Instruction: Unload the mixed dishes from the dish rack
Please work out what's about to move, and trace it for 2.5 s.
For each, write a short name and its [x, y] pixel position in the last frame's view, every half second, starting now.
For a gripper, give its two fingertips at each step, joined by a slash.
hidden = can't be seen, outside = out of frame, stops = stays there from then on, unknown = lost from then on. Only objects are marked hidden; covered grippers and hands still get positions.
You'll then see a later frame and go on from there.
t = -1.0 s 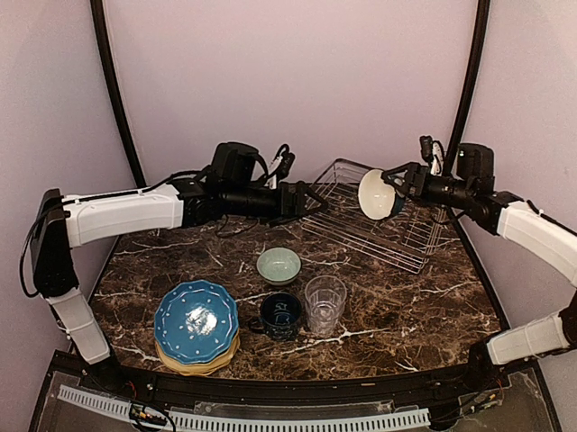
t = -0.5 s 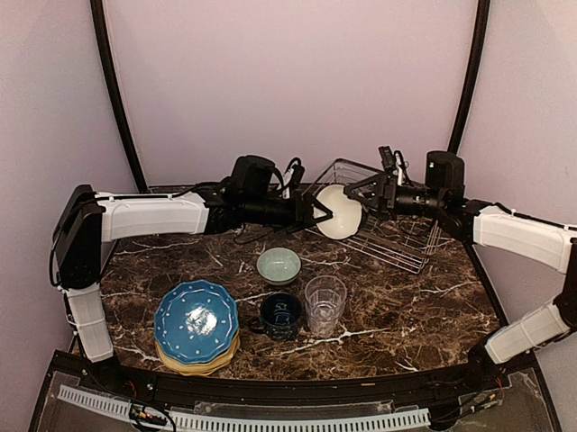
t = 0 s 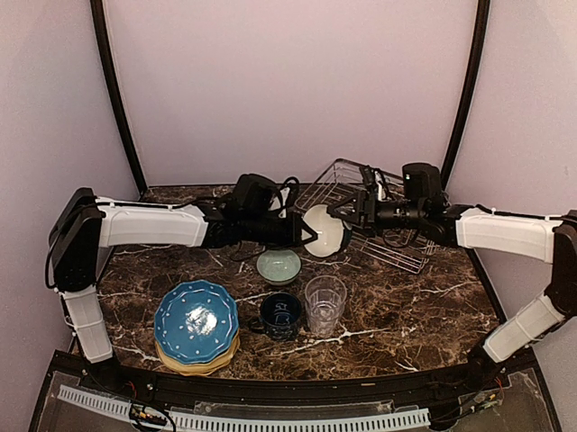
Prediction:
dark bowl with white interior: [326, 230] [289, 242] [274, 249] [277, 256] stops
robot's left gripper: [311, 236]/[314, 235] [260, 247]/[264, 247] [255, 253]/[259, 253] [253, 255]/[265, 256] [234, 213]/[263, 214] [141, 152]/[165, 148]
robot's right gripper: [330, 210]/[340, 220] [350, 196]/[369, 203] [363, 192]/[386, 196] [383, 178]/[408, 179] [411, 174]/[441, 171] [457, 154]/[487, 150]

